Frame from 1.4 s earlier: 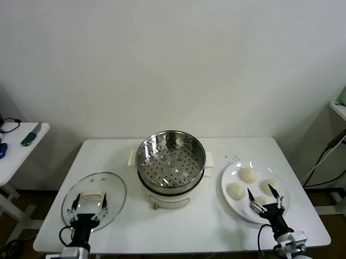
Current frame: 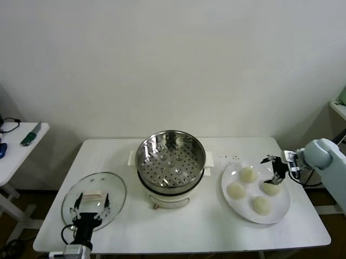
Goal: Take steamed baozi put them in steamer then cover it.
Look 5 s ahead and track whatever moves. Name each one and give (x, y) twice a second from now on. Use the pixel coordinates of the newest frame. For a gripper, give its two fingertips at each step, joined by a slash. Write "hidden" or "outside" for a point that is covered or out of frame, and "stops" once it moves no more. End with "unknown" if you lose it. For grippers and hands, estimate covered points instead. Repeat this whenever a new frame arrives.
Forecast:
white baozi: (248, 174) (248, 174) (248, 174) (248, 173) (241, 154) (220, 131) (189, 134) (174, 146) (171, 151) stops
robot's left gripper: (82, 193)/(107, 193) (79, 192)/(104, 193) (78, 194)/(103, 195) (75, 194)/(100, 194) (70, 195)/(96, 193) (72, 198)/(98, 196) (74, 199)/(100, 198) (72, 196)/(98, 194) (74, 193)/(100, 191) (74, 194)/(100, 192) (74, 197)/(100, 194)
robot's right gripper: (259, 163)/(263, 181) (250, 164)/(255, 181) (248, 167)/(253, 183) (247, 167)/(252, 180) (237, 141)/(245, 154) (206, 119)/(220, 130) (176, 135)/(193, 138) (164, 148)/(181, 147) (163, 150)/(182, 149) (167, 137)/(186, 140) (200, 129)/(213, 145)

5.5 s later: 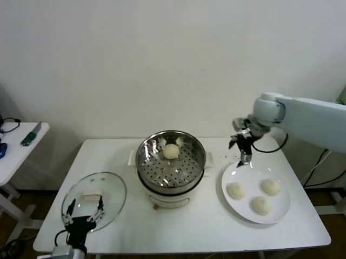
white baozi: (236, 190) (236, 190) (236, 190) (236, 190) (236, 176) (222, 144) (187, 141) (163, 152) (157, 164) stops
robot's right gripper: (235, 156)/(241, 175) (241, 176)/(248, 194) (236, 182)/(242, 200) (235, 184)/(240, 199) (235, 165)/(239, 179) (216, 128)/(218, 143) (180, 131)/(181, 146) (160, 150)/(161, 165) (157, 158)/(159, 176) (167, 150)/(170, 167) (210, 147)/(217, 166)

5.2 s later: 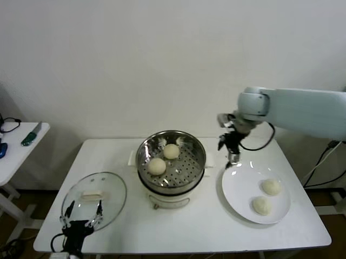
white baozi: (262, 205) (262, 205) (262, 205) (262, 205) (252, 185) (239, 161) (211, 147) (184, 159) (174, 172) (172, 177) (172, 179)
robot's right gripper: (229, 155)/(236, 174) (256, 183)/(263, 203) (262, 194)/(269, 214) (259, 196)/(266, 214) (257, 190)/(264, 206) (232, 152)/(245, 165) (198, 141)/(216, 147) (170, 162)/(189, 163) (166, 178)/(185, 178) (163, 175)/(186, 174) (184, 144)/(204, 152)

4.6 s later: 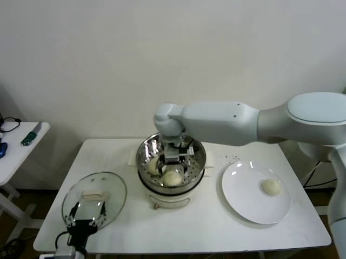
white baozi: (271, 187) (271, 187) (271, 187) (271, 187) (271, 187) (271, 187) (270, 185) (256, 159) (223, 138) (191, 145) (187, 158)
robot's left gripper: (78, 201)/(104, 201) (81, 200)/(106, 200) (80, 201)/(105, 201) (78, 203)/(105, 203) (78, 204)/(104, 204) (78, 203)/(104, 203) (79, 202)/(105, 203) (88, 201)/(113, 203) (97, 199)/(122, 202) (98, 198)/(123, 201) (96, 197)/(120, 200)
robot's right gripper: (164, 171)/(186, 170) (195, 139)/(213, 151) (249, 149)/(259, 167) (271, 171)/(279, 189) (274, 176)/(280, 194) (269, 177)/(275, 195) (270, 177)/(274, 191) (255, 149)/(258, 163) (217, 128)/(220, 142) (191, 141)/(193, 155) (188, 155)/(191, 169)

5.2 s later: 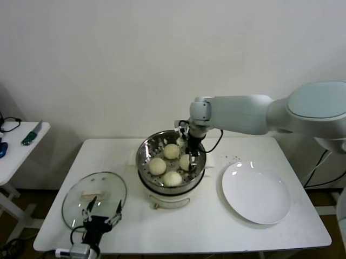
glass lid with white handle: (94, 202) (94, 202) (94, 202) (94, 202) (94, 202) (94, 202) (94, 202) (94, 202) (95, 201) (94, 198) (89, 194)
robot's left gripper: (96, 196)/(120, 199) (96, 195)/(120, 198) (89, 191)/(114, 194) (88, 185)/(113, 189) (84, 180)/(109, 187) (80, 176)/(97, 190) (89, 181)/(94, 196) (93, 182)/(94, 196) (93, 174)/(94, 188) (94, 177)/(95, 183) (90, 176)/(91, 177)
robot's right gripper: (188, 155)/(191, 170) (187, 149)/(191, 166) (192, 129)/(195, 148) (204, 111)/(197, 131) (230, 110)/(215, 124) (253, 132)/(234, 140) (266, 155)/(246, 160) (271, 164)/(250, 169) (270, 169)/(249, 174) stops

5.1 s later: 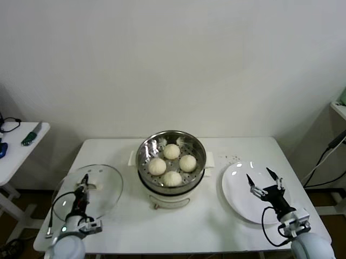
glass lid with white handle: (88, 194) (77, 179) (110, 167) (142, 154) (162, 153) (171, 158) stops
robot's left gripper: (88, 174)/(89, 176) (74, 158)/(75, 159) (98, 140)/(99, 141) (140, 128)/(140, 129) (165, 133)/(165, 134) (171, 138)/(171, 139) (172, 139)/(172, 140) (172, 139)/(172, 140) (171, 139)/(171, 141) (169, 137)/(170, 147) (156, 136)/(162, 153)
robot's right gripper: (268, 167)/(247, 173) (266, 160)/(246, 167) (259, 156)/(241, 163) (263, 158)/(245, 165) (269, 159)/(250, 166) (270, 159)/(251, 166) (269, 160)/(250, 167) (268, 161)/(249, 168) stops

